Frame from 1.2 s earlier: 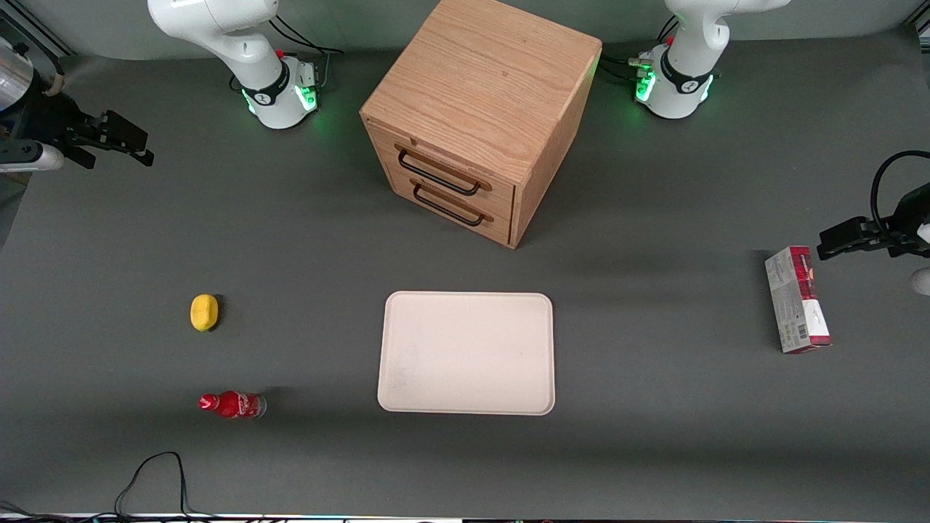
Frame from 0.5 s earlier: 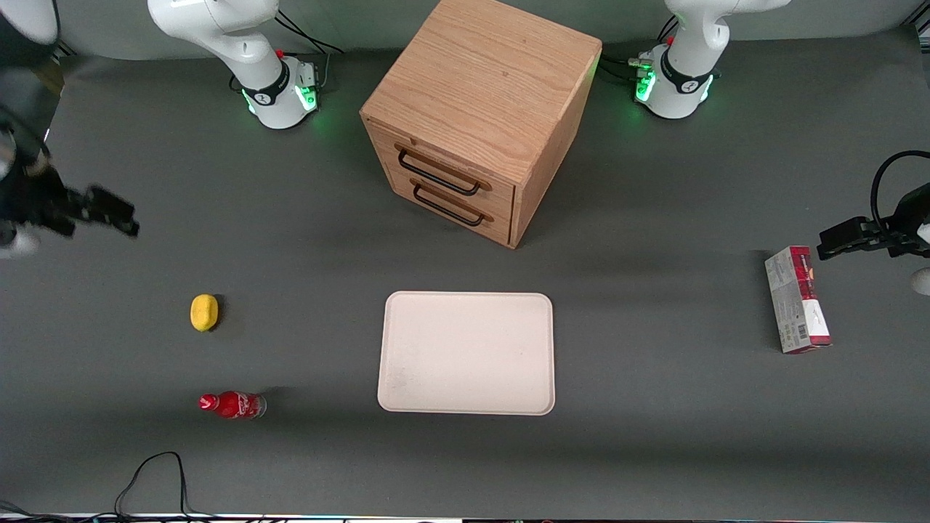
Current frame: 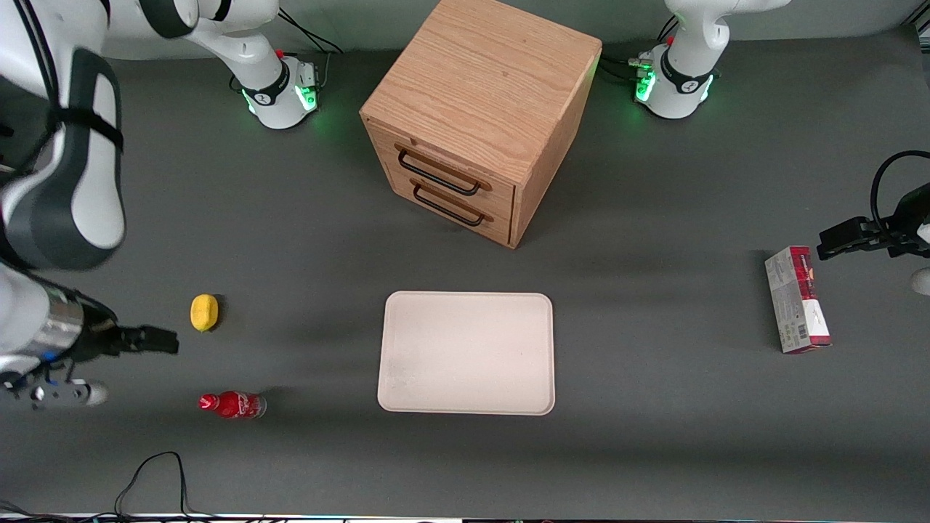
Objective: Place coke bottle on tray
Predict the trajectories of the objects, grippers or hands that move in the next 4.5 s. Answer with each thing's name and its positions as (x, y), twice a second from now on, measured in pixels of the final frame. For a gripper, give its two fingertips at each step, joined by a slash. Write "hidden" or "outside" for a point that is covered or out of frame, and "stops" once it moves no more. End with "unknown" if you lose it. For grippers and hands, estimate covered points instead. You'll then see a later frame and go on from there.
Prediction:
red coke bottle: (234, 405) (234, 405) (234, 405) (240, 402) (261, 389) (283, 376) (313, 369) (371, 381) (397, 386) (397, 386)
gripper: (123, 351)/(175, 349) (165, 402)/(213, 397) (186, 409)/(229, 404) (205, 406)/(236, 402) (215, 403)/(231, 401) (172, 365)/(192, 360) (314, 364)/(333, 362) (375, 384)/(392, 381) (379, 386)/(403, 382) (335, 369)/(384, 366)

